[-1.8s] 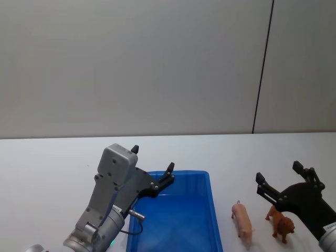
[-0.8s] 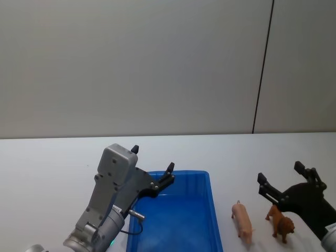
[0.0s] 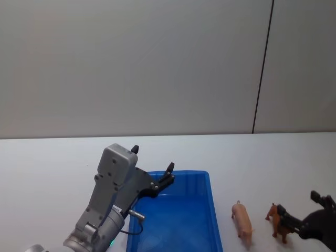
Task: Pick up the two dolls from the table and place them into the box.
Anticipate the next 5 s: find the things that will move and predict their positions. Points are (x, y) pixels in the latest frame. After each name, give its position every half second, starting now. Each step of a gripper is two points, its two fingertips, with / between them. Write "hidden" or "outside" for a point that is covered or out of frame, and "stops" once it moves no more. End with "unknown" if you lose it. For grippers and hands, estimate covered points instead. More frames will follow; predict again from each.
brown toy lion: (280, 223) (280, 223) (280, 222) (278, 220) (270, 197) (253, 180) (199, 203) (157, 223) (160, 224) stops
robot's right gripper: (279, 207)/(311, 193) (279, 225)/(309, 211) (277, 231)/(302, 220) (279, 230)/(291, 224) (278, 214)/(288, 209) (262, 181)/(272, 175) (223, 175)/(233, 167) (196, 190)/(214, 173) (211, 189)/(236, 169) (233, 199)/(260, 182) (238, 222)/(264, 206)

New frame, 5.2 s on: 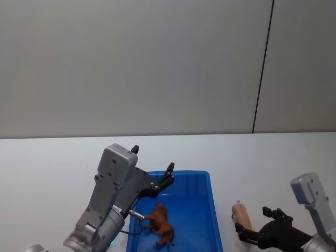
pink toy pig: (243, 223) (244, 220) (244, 215) (236, 199) (225, 176) (211, 184) (195, 199) (186, 208) stops
robot's left gripper: (137, 148)/(170, 164) (137, 148)/(170, 164) (137, 148)/(170, 164) (137, 148)/(170, 164) (137, 148)/(170, 164) (137, 148)/(170, 164) (137, 148)/(170, 164) (137, 148)/(170, 164) (134, 150)/(167, 167) (111, 168)/(144, 185) (87, 193)/(120, 207)
robot's right gripper: (237, 226)/(263, 210) (236, 227)/(256, 216) (240, 225)/(249, 219) (239, 209)/(249, 203) (224, 182)/(233, 175) (199, 182)/(213, 171) (196, 187)/(220, 168) (221, 193)/(246, 173) (233, 197)/(258, 177) (236, 198)/(262, 178) (237, 199)/(263, 179)

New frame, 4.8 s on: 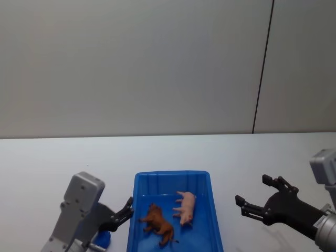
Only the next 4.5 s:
blue rubber duck: (99, 237) (99, 237) (99, 237) (99, 237) (100, 234) (103, 218) (105, 203) (115, 192) (153, 202) (190, 211)
robot's left gripper: (96, 183)/(129, 199) (77, 204)/(110, 218) (71, 221)/(104, 234) (76, 226)/(108, 240) (84, 225)/(115, 239) (96, 230)/(114, 238) (97, 217)/(111, 224) (110, 179)/(122, 185) (142, 158)/(165, 172) (156, 148)/(186, 167)

